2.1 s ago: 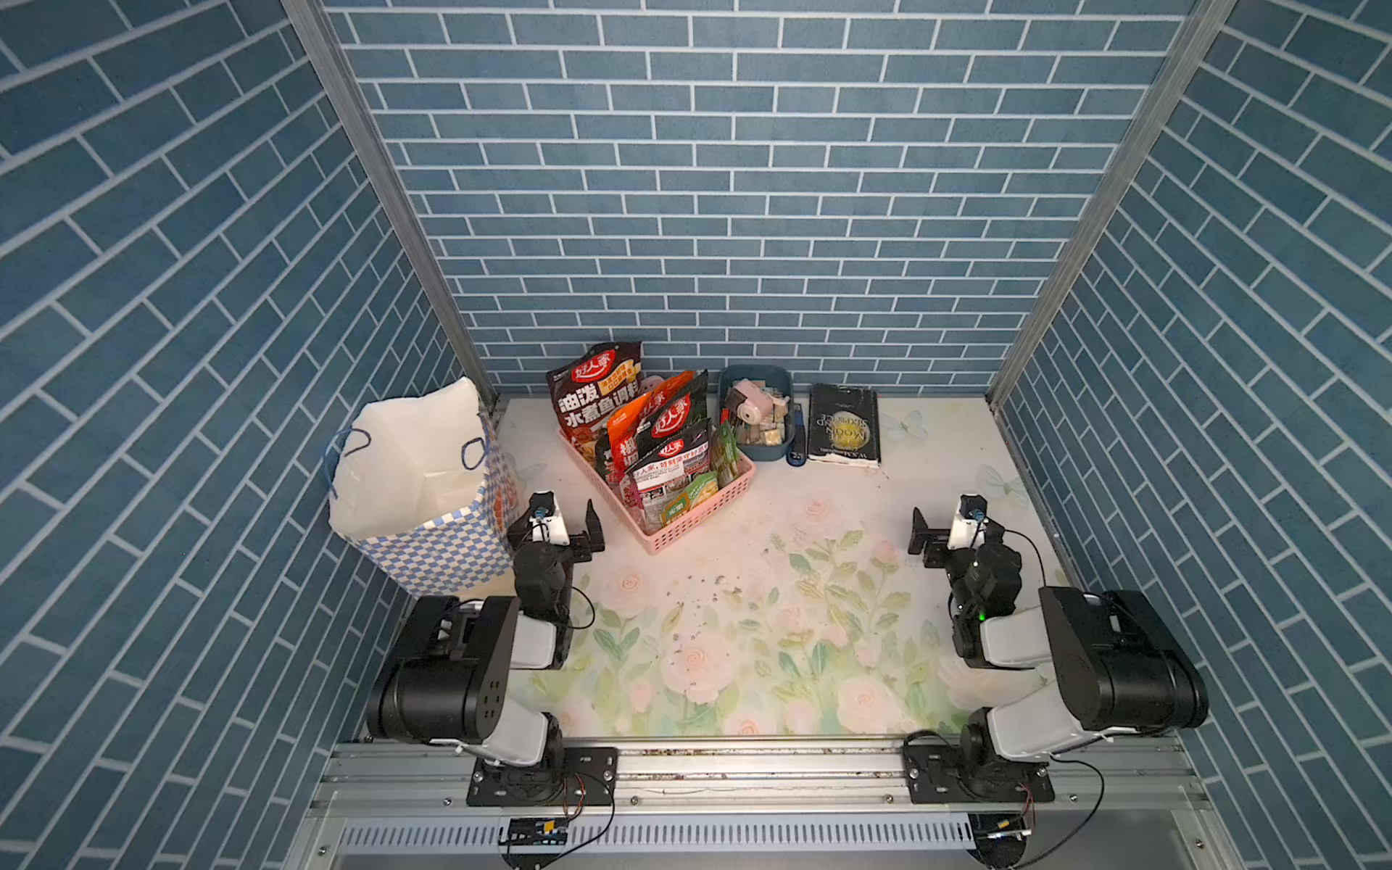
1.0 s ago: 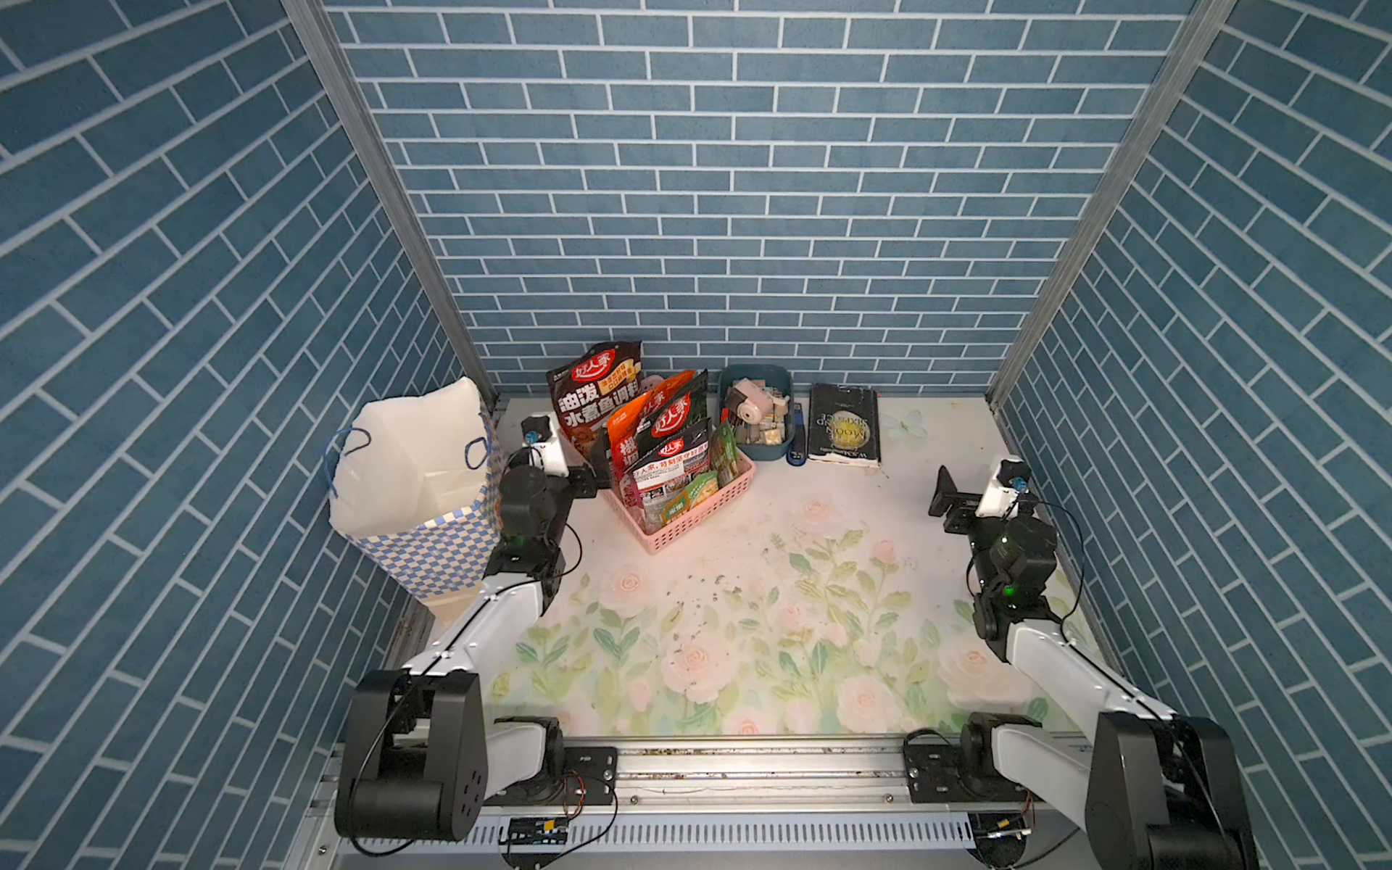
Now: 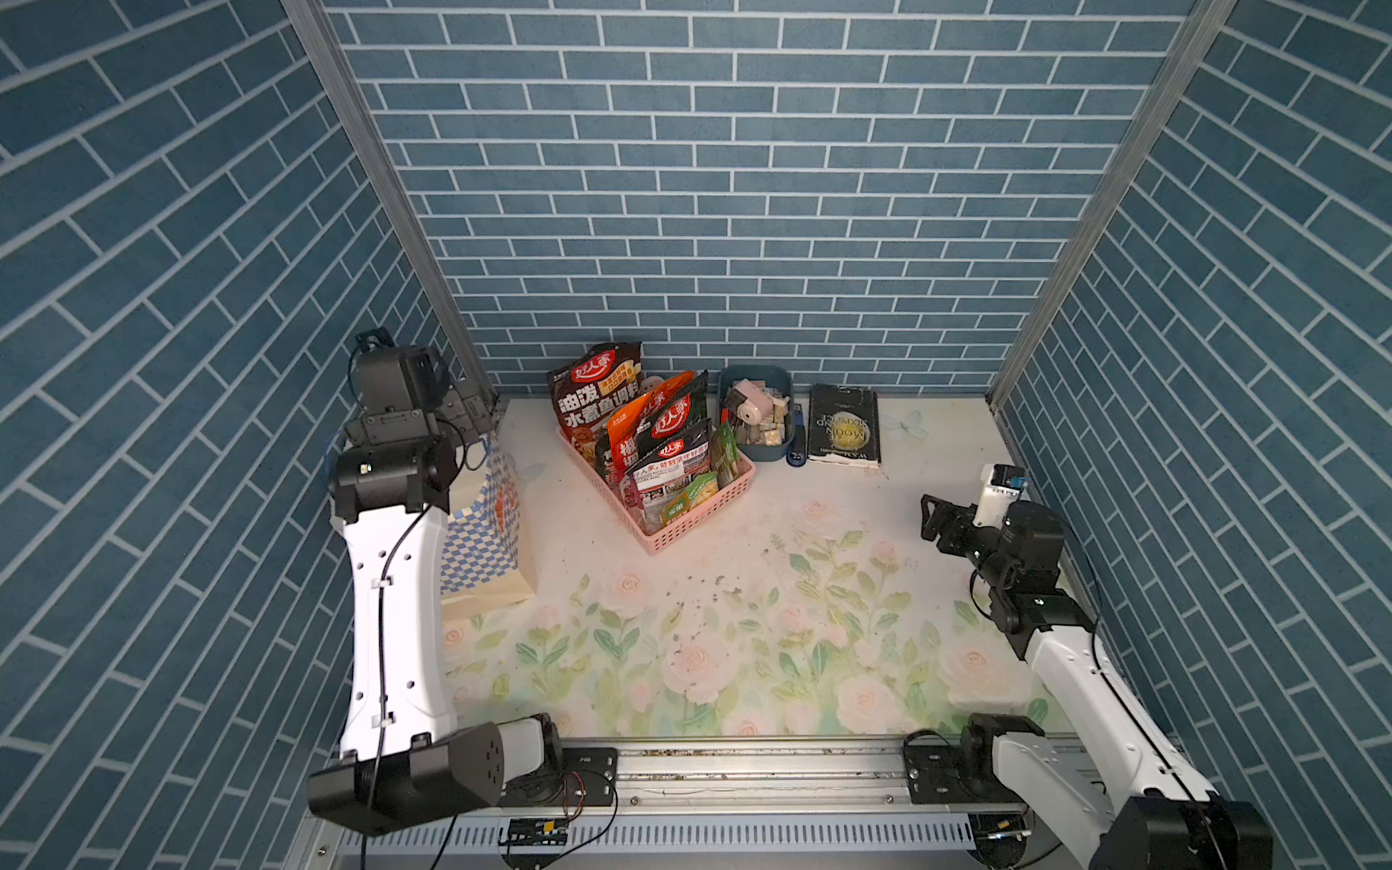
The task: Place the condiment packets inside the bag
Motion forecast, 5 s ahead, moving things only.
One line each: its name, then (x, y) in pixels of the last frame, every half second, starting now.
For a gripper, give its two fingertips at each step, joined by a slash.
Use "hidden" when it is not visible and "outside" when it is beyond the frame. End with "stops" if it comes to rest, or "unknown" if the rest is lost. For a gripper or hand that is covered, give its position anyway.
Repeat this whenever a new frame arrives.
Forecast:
pink plastic basket: (655, 468) (655, 468) (655, 468) (655, 468) (655, 468) (655, 468) (655, 468) (664, 479) (735, 513) (838, 530) (865, 531)
dark brown and red condiment packet: (600, 400) (600, 400) (600, 400) (600, 400) (600, 400) (600, 400) (600, 401) (608, 412) (673, 452) (779, 485) (808, 489)
black condiment packet with white label: (637, 426) (637, 426) (637, 426) (637, 426) (637, 426) (637, 426) (637, 426) (645, 434) (724, 471) (860, 503) (895, 509)
orange condiment packet: (650, 428) (650, 428) (650, 428) (650, 428) (650, 428) (650, 428) (648, 428) (654, 435) (740, 473) (883, 503) (919, 509)
left gripper: (442, 387)/(481, 378) (467, 432)/(495, 427) (473, 434)/(499, 427) (475, 420)/(499, 409) (478, 411)/(502, 400) stops
right gripper: (922, 496)/(959, 505) (915, 481)/(945, 492) (881, 490)/(909, 502) (818, 502)/(843, 517) (745, 493)/(763, 517) (732, 474)/(745, 494) (730, 472)/(741, 485) (746, 478)/(752, 487) (829, 502)/(835, 510) (939, 513)/(944, 524) (979, 504)/(990, 500)

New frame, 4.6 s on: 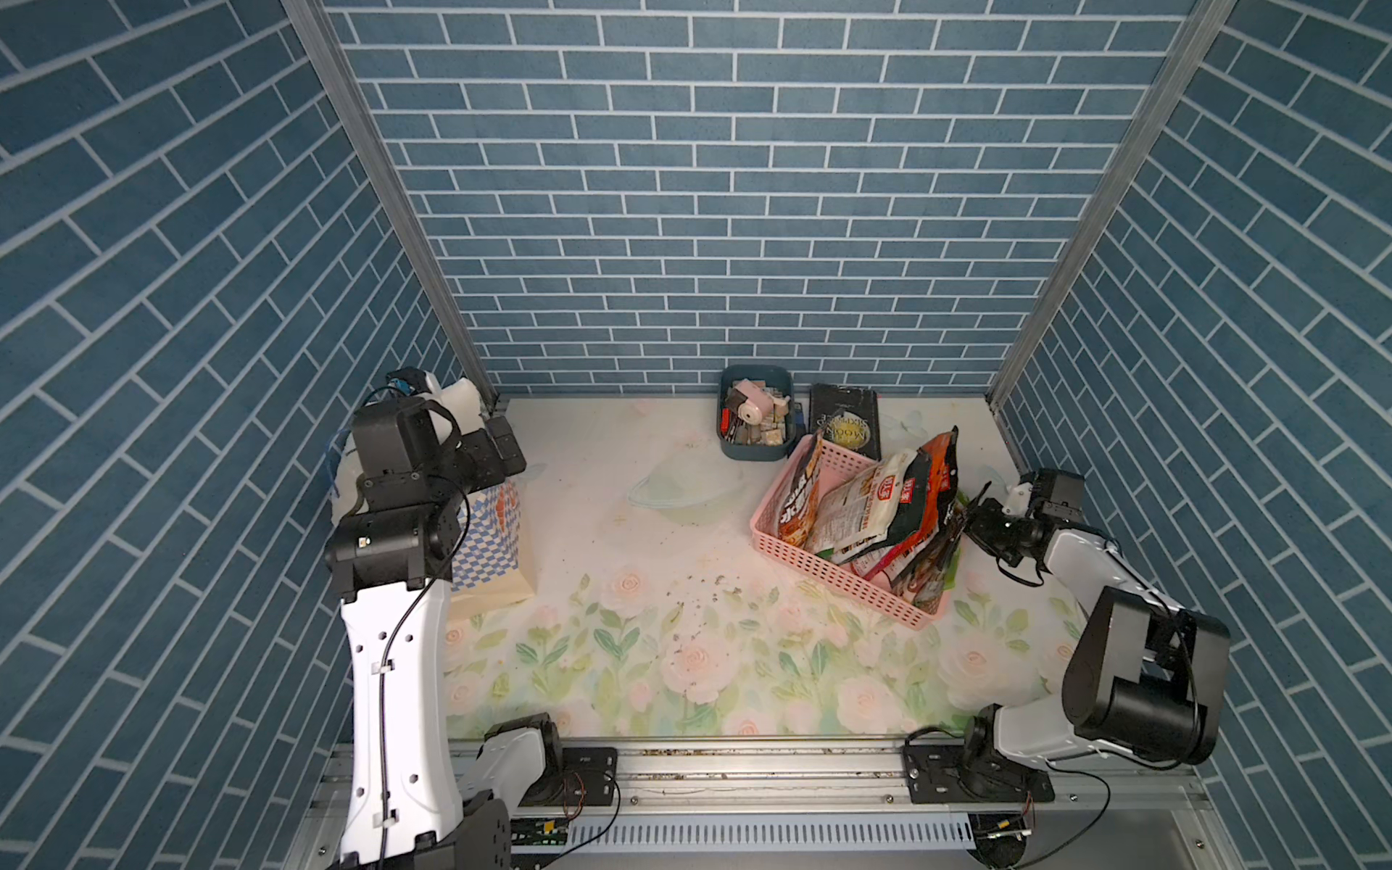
blue checkered paper bag: (431, 498) (431, 498) (431, 498) (431, 498) (463, 502) (551, 515) (650, 536) stops
left gripper: (483, 407)/(505, 396) (481, 410)/(505, 401) (485, 427)/(508, 419) (492, 446)/(511, 439) (525, 438)/(536, 434) (602, 449)/(612, 445) (724, 501)/(736, 497) (718, 486)/(741, 481) (625, 471)/(651, 467) (582, 469)/(607, 464) (572, 474)/(592, 470)
right gripper: (961, 515)/(966, 526) (983, 501)/(996, 494) (1006, 495)/(1021, 478) (1029, 492)/(1044, 465) (1037, 494)/(1051, 465) (1044, 492)/(1057, 461) (1042, 492)/(1055, 461) (1018, 493)/(1030, 462) (968, 497)/(978, 463) (881, 487)/(895, 475) (768, 468)/(792, 494)

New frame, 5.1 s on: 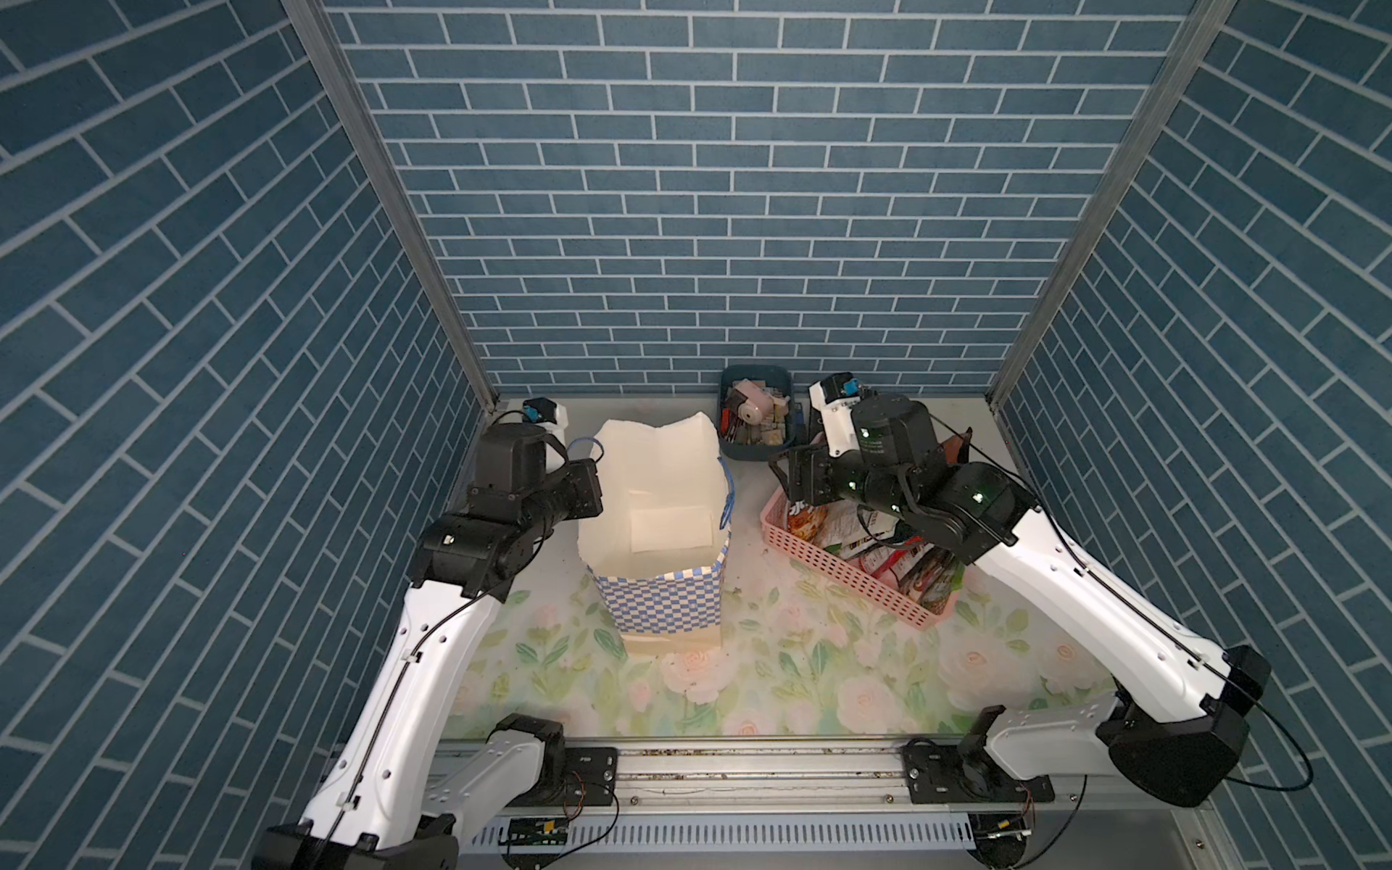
blue checkered paper bag: (657, 533) (696, 535) stops
dark brown and red condiment packet: (811, 487) (811, 487) (811, 487) (811, 487) (811, 487) (814, 487) (829, 452) (743, 442) (710, 437) (710, 468) (713, 491)
left gripper: (579, 474)/(596, 472) (639, 472)/(644, 478) (644, 492)/(648, 498) (642, 498)/(646, 505) (642, 498)/(646, 505) (637, 499)/(641, 506) stops
right gripper: (770, 463)/(792, 489) (776, 442)/(783, 472) (772, 455)/(783, 485) (820, 433)/(824, 461) (816, 442)/(829, 461) (820, 451)/(829, 462) (824, 418)/(831, 424) (747, 380)/(752, 387) (703, 382)/(707, 389) (689, 425)/(693, 432) (692, 458)/(696, 464)

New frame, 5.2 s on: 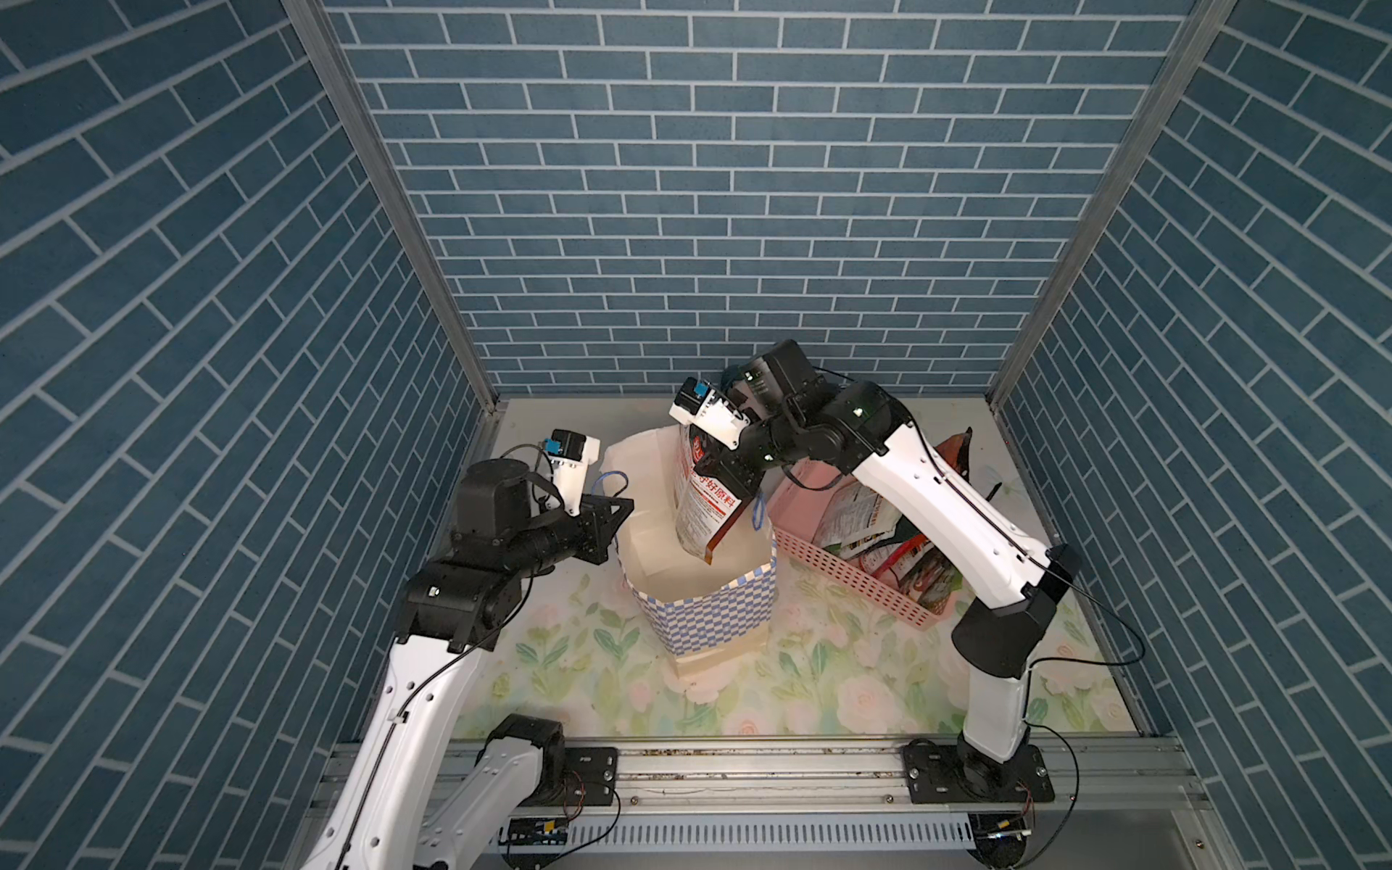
blue checkered paper bag: (694, 546) (692, 546) (698, 541) (704, 537) (713, 533) (732, 533) (752, 533) (755, 536) (733, 546) (708, 557) (699, 561)
dark brown and red condiment packet: (716, 492) (716, 507) (708, 520) (700, 533) (698, 541) (717, 525) (737, 510) (738, 506) (731, 516) (708, 535) (703, 539)
left gripper: (633, 500)/(635, 507) (633, 500)/(635, 507) (635, 499)/(637, 506) (638, 499)/(640, 505) (644, 496)/(646, 503) (667, 487)/(669, 493) (689, 478)/(691, 484) (688, 484)/(690, 490) (658, 482)/(660, 489) (642, 482)/(644, 489) (634, 486)/(636, 493)
right gripper: (696, 465)/(700, 472) (700, 481)/(707, 487) (708, 464)/(721, 479) (716, 448)/(735, 472) (730, 436)/(753, 466) (772, 439)/(790, 471) (813, 442)/(826, 476) (869, 442)/(876, 476) (889, 443)/(895, 472) (893, 452)/(900, 481) (904, 474)/(913, 502)

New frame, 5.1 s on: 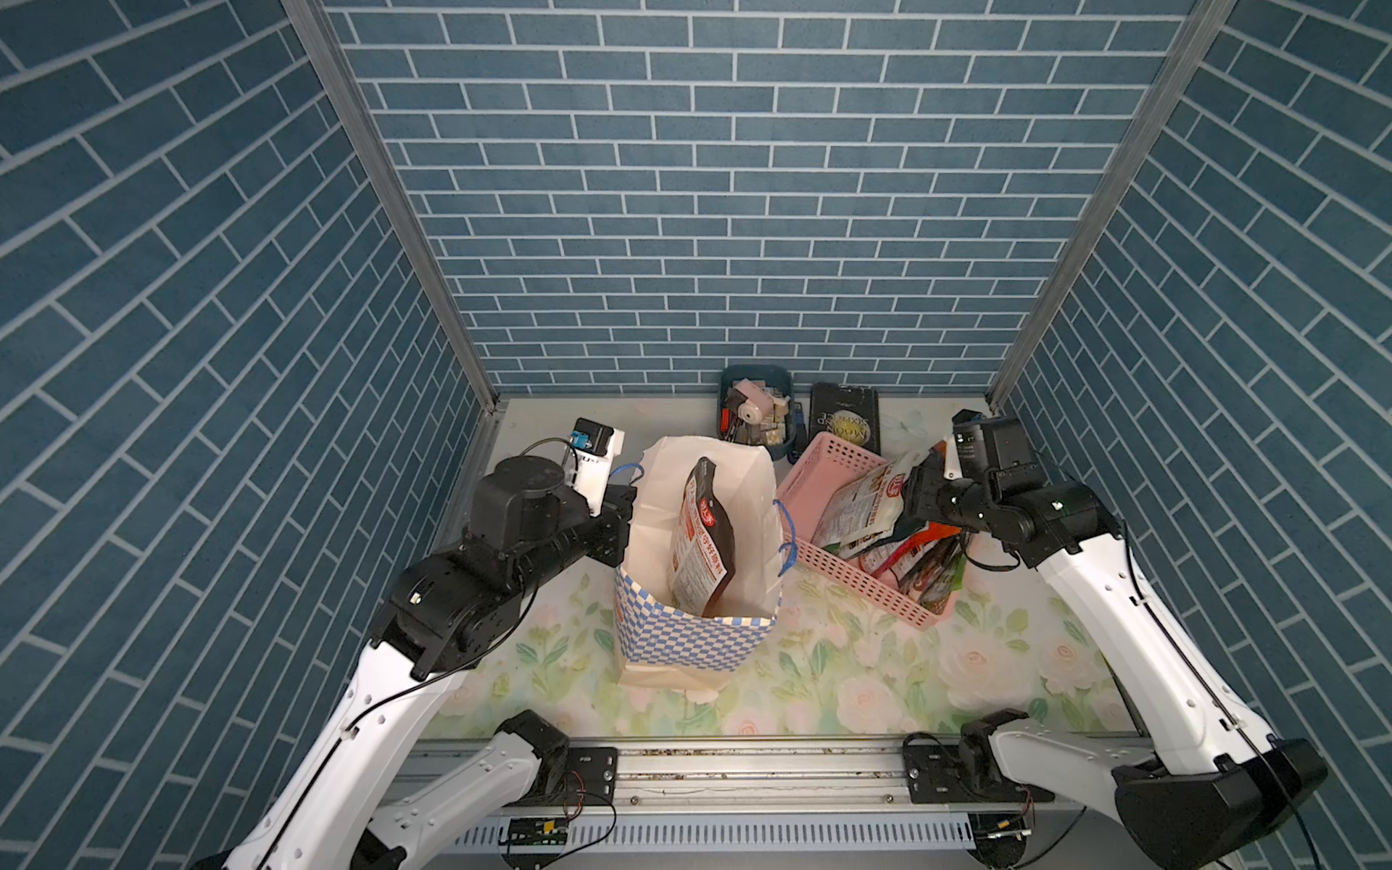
cream condiment packet: (868, 500) (866, 509) (862, 507) (859, 505) (859, 505) (857, 501) (816, 444) (768, 385) (740, 401) (712, 417) (704, 446)
right gripper: (907, 478)/(916, 507) (881, 446)/(890, 474) (885, 470)/(893, 495) (890, 494)/(896, 515) (875, 506)/(885, 525) (877, 505)/(883, 514) (834, 442)/(837, 449) (780, 376)/(782, 383) (742, 393)/(744, 400) (704, 410)/(706, 416) (682, 435)/(684, 441)

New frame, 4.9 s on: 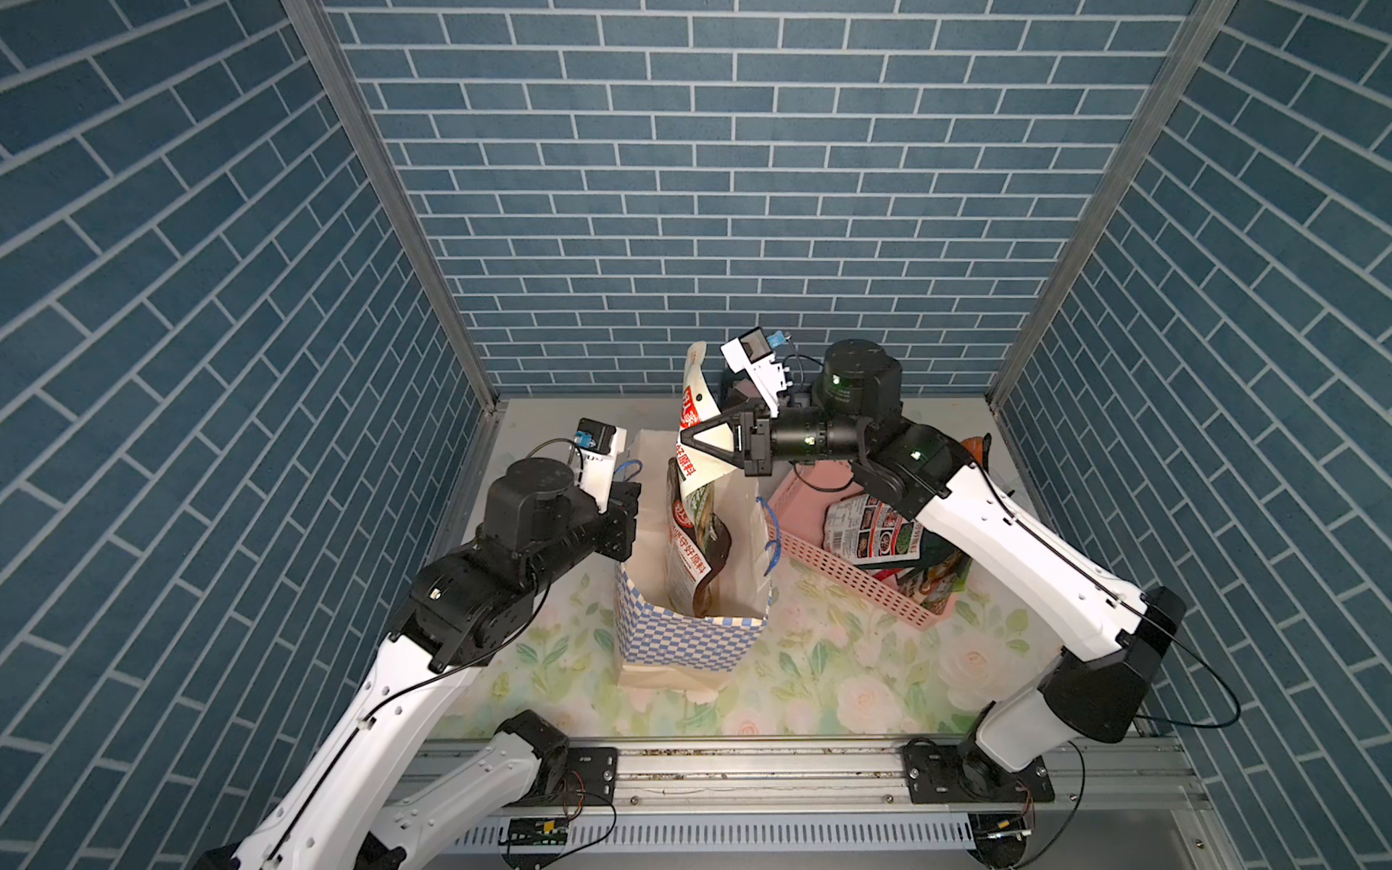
cream condiment packet: (703, 444) (709, 457) (722, 437) (736, 417) (731, 432) (739, 448) (751, 476) (732, 495) (733, 513) (739, 524) (741, 524)
right gripper: (681, 433)/(683, 439) (685, 442)/(687, 448) (698, 433)/(700, 439) (718, 408)/(720, 414) (720, 427)/(722, 433) (732, 451)/(734, 457) (737, 471)/(739, 478) (723, 482)/(729, 492) (809, 464)/(818, 486) (885, 472)/(896, 499) (917, 479)/(920, 511)

